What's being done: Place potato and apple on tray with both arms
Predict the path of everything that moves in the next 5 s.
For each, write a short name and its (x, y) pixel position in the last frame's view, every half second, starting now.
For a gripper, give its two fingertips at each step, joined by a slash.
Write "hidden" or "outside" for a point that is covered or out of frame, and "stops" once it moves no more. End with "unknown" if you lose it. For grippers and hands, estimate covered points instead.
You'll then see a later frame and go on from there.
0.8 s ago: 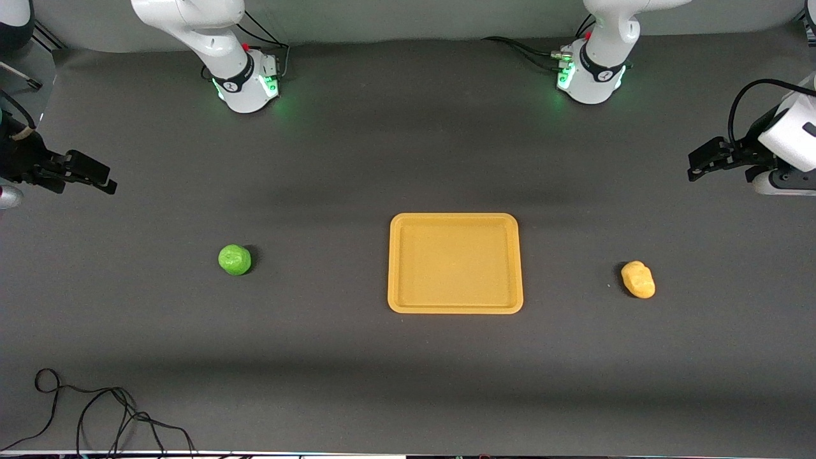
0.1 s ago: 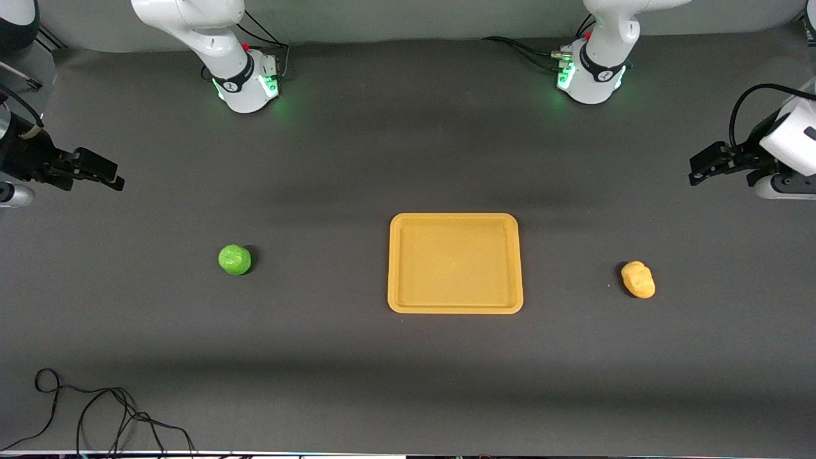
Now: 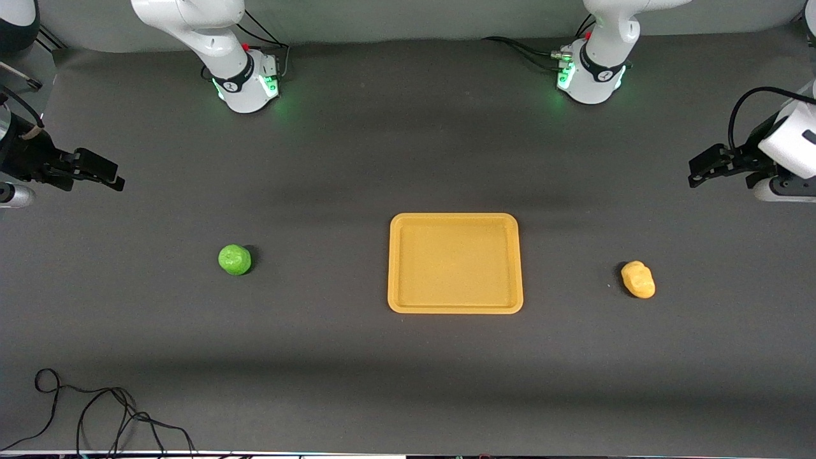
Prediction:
green apple: (235, 260) (235, 260) (235, 260) (235, 260) (235, 260) (235, 260) (235, 260) (235, 264) (276, 263) (350, 256) (423, 249)
yellow potato: (637, 279) (637, 279) (637, 279) (637, 279) (637, 274) (603, 259) hidden hidden hidden hidden (493, 263)
robot's left gripper: (693, 183)/(746, 184) (670, 233)/(717, 234) (642, 271)/(681, 270) (620, 282)/(655, 282) (627, 284)/(649, 284) (601, 261)/(627, 262) (508, 256)/(532, 256) (484, 265)/(506, 265) (477, 266)/(512, 266) (509, 270)/(550, 267) (601, 227)/(649, 225)
robot's right gripper: (74, 187)/(121, 187) (70, 192)/(117, 192) (82, 199)/(129, 199) (110, 214)/(153, 213) (145, 238)/(184, 236) (192, 248)/(226, 245) (213, 256)/(244, 254) (217, 263)/(244, 263) (230, 267)/(254, 266) (309, 253)/(334, 252) (408, 247)/(433, 249)

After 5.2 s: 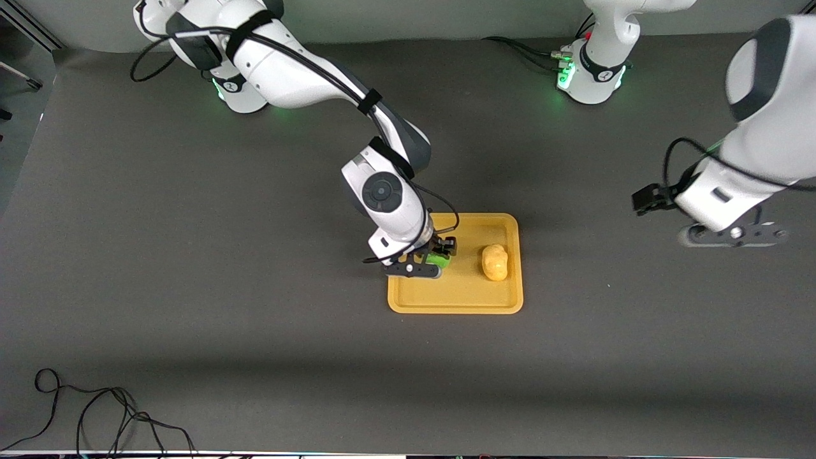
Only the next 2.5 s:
robot's left gripper: (642, 210)/(694, 208) (693, 175)/(746, 176) (682, 189)/(734, 190) stops
robot's right gripper: (422, 254)/(447, 256) (423, 254)/(449, 255) (417, 258)/(451, 260) (333, 266)/(374, 266) (216, 242)/(258, 242) (150, 222)/(192, 225)

